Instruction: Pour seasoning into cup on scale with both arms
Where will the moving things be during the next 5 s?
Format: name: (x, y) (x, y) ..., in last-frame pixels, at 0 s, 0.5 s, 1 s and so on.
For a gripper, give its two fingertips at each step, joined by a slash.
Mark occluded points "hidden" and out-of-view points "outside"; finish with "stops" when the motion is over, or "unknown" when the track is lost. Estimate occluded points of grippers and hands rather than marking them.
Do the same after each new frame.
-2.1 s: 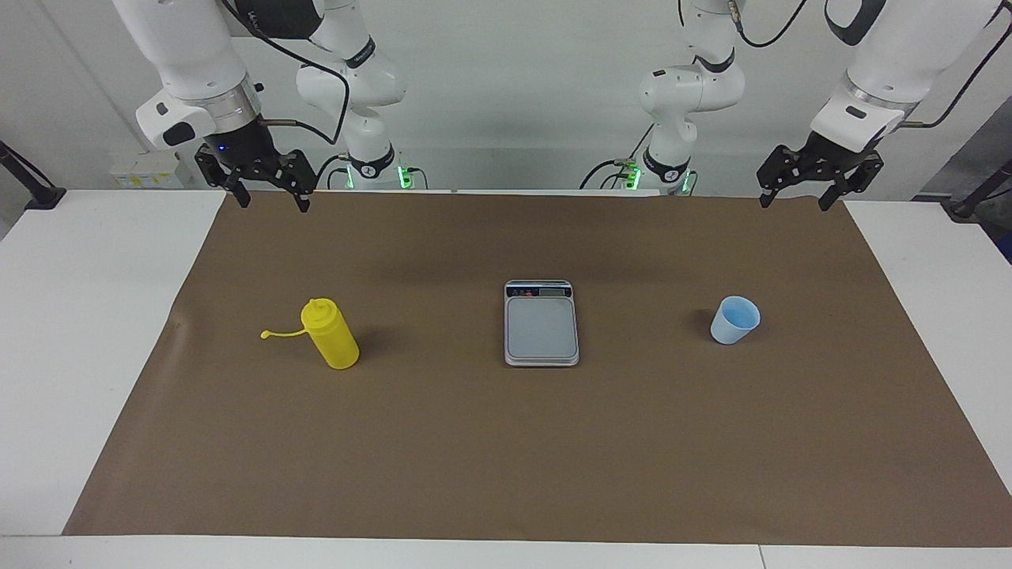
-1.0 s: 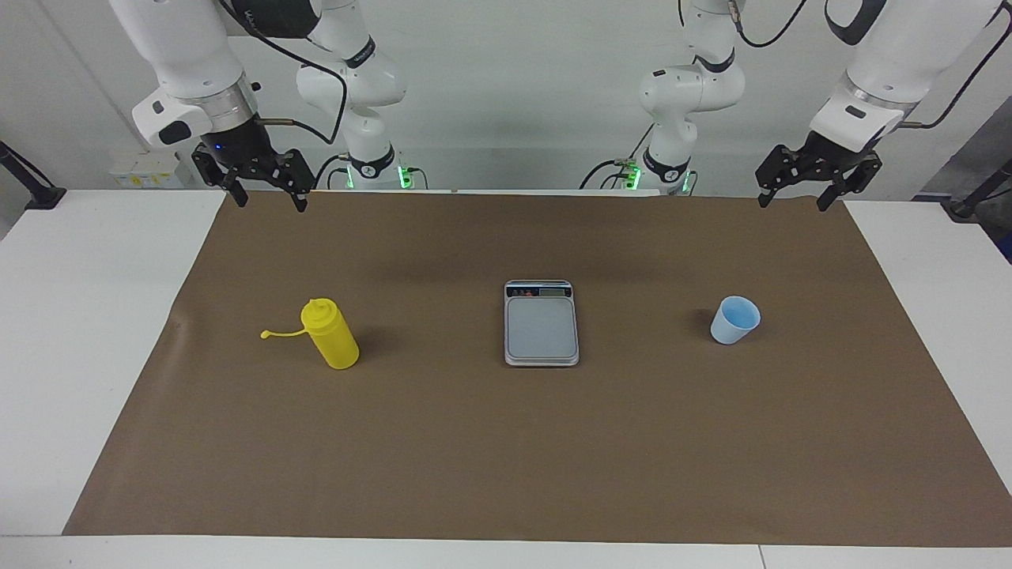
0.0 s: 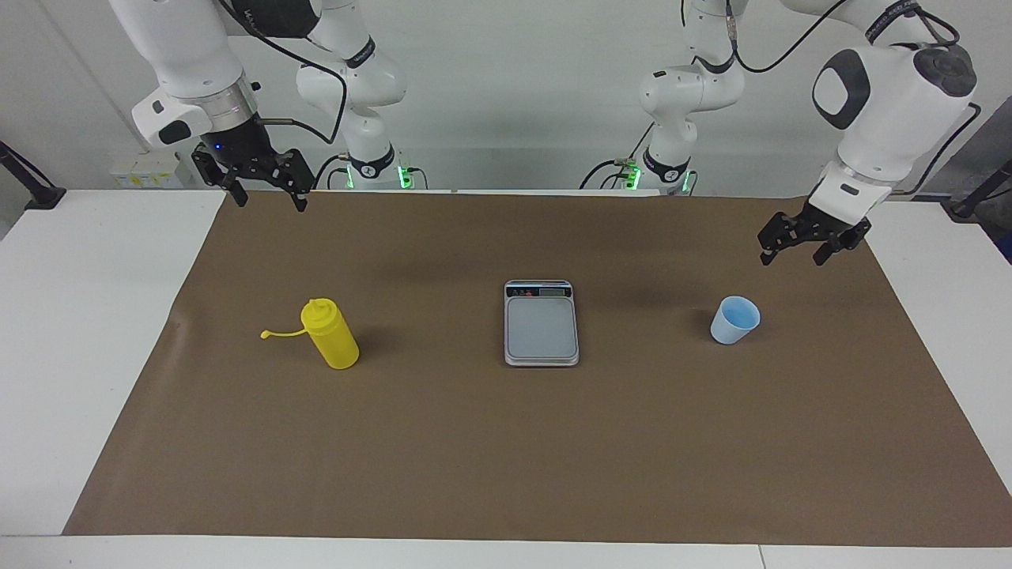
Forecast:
blue plastic cup: (734, 319) (734, 319) (734, 319) (734, 319) (734, 319) (734, 319) (734, 319) (737, 315) (689, 313) (574, 300) (542, 300)
robot's left gripper: (768, 254)/(819, 254) (765, 294)/(809, 291) (756, 311)/(796, 304) (744, 316)/(781, 306) (737, 321)/(773, 311) (742, 322)/(758, 317) (752, 319)/(753, 318) (743, 316)/(745, 316) (637, 307)/(638, 307) (579, 296)/(581, 296) (555, 300)/(556, 300)

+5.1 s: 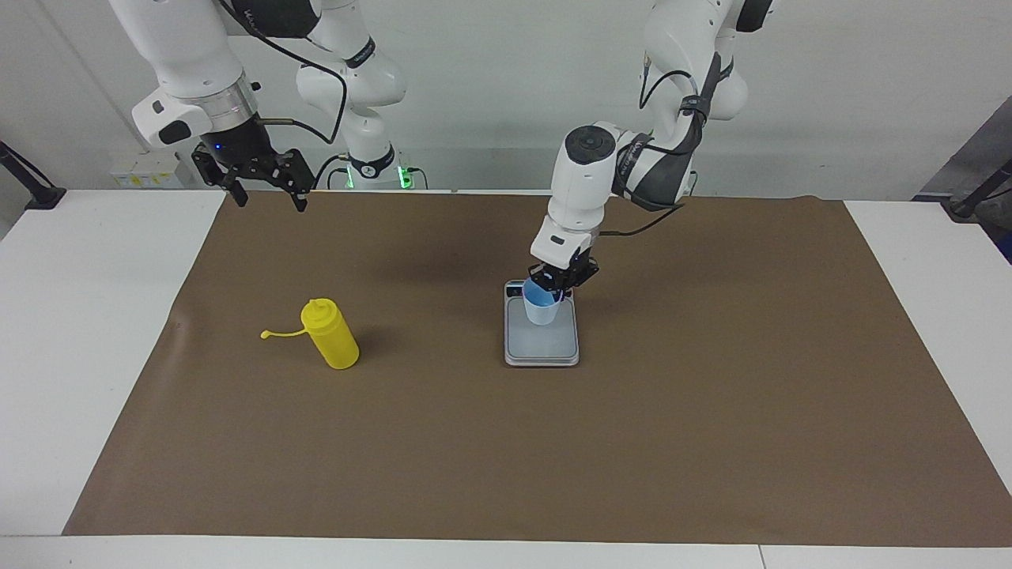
robot's left gripper: (554, 301)/(556, 300) (551, 303)/(553, 303) (544, 305)/(562, 302) (576, 312)/(620, 303) (646, 305)/(693, 297) (723, 269)/(774, 266) (758, 237)/(814, 239) (756, 241)/(809, 243) (766, 214)/(821, 217) stops
robot's right gripper: (245, 202)/(301, 207) (242, 203)/(298, 207) (238, 220)/(298, 212) (238, 255)/(289, 231) (266, 279)/(306, 246) (282, 306)/(316, 270) (299, 332)/(331, 296) (321, 356)/(351, 320) (334, 355)/(356, 328) (333, 356)/(350, 335) (328, 344)/(345, 322)

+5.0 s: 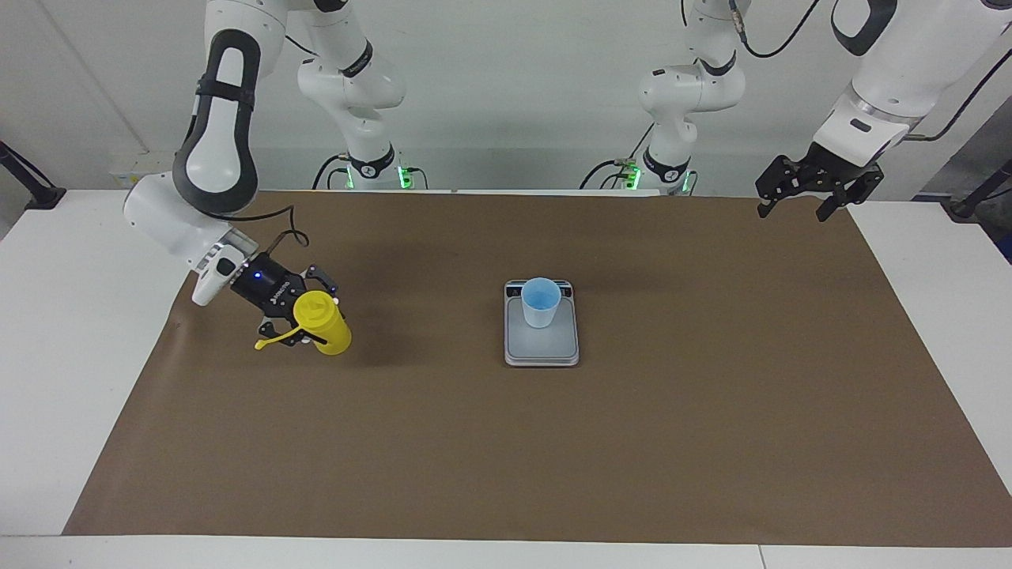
yellow squeeze bottle: (321, 322) (351, 298) (400, 282) (425, 281) (454, 293) (461, 297) (468, 297) stops
robot's right gripper: (328, 345)/(345, 322) (346, 324)/(363, 301) (396, 304)/(412, 284) (428, 305)/(435, 288) (453, 312)/(451, 298) (461, 315)/(454, 302) (478, 312)/(468, 302) (482, 314)/(470, 306) (480, 314)/(468, 305) (480, 314)/(468, 305) (472, 310)/(464, 300)

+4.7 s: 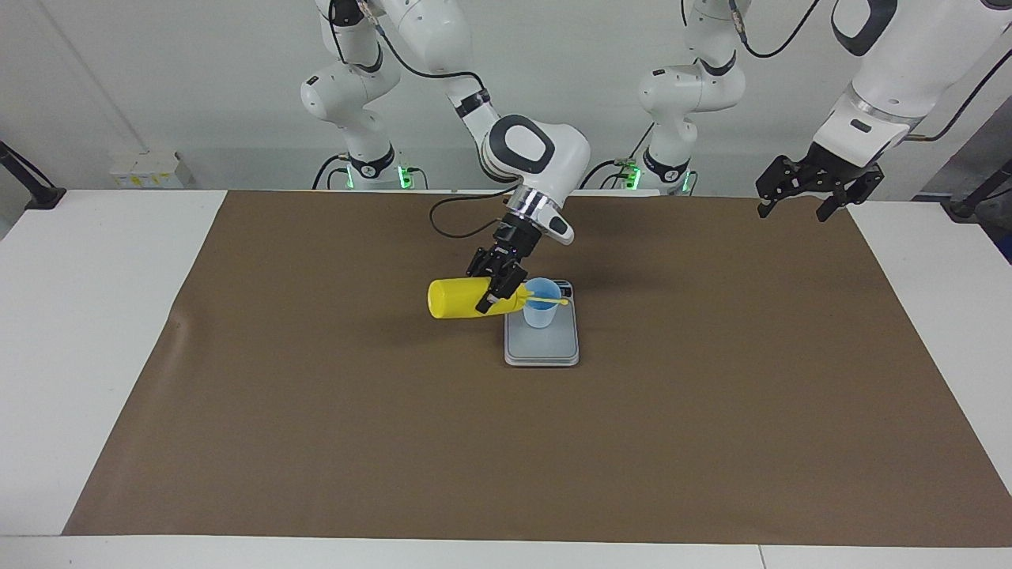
yellow squeeze bottle: (478, 297) (468, 290) (443, 279) (398, 282) (355, 296) (338, 317) (336, 329) (335, 336) stops
robot's right gripper: (480, 313)/(468, 304) (466, 306)/(461, 297) (438, 299)/(443, 287) (393, 305)/(404, 286) (352, 317)/(366, 295) (345, 337)/(360, 314) (344, 354)/(359, 332) (336, 361)/(351, 339) (334, 363)/(355, 331) (328, 364)/(354, 325) (313, 351)/(334, 313)

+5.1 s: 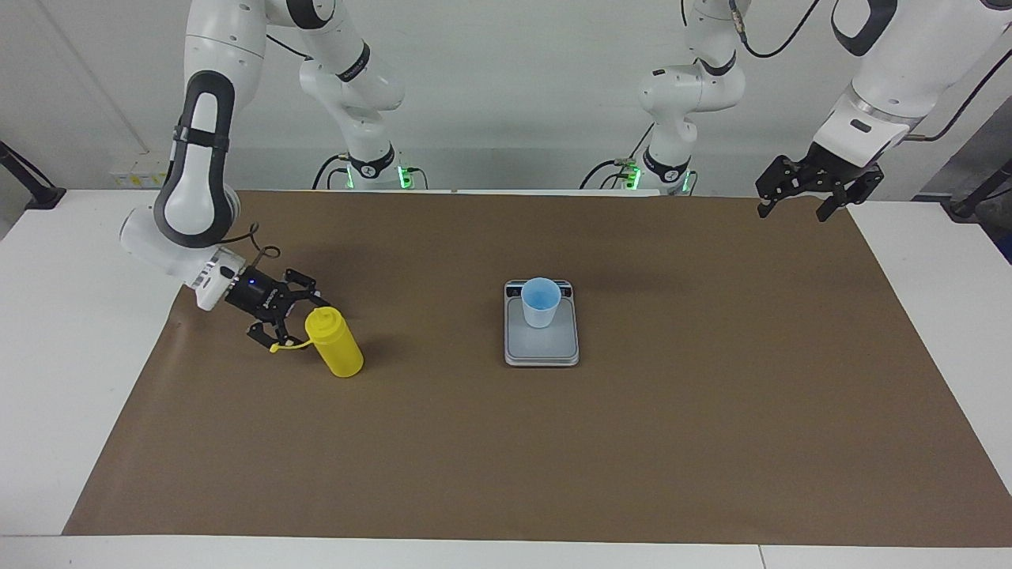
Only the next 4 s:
robot's right gripper: (309, 348)/(329, 310) (275, 335)/(294, 298) (240, 328)/(266, 289) (257, 296)/(296, 259) (261, 269)/(317, 244) (236, 250)/(300, 238) (231, 225)/(294, 221) (219, 215)/(280, 213) (238, 210)/(297, 211)

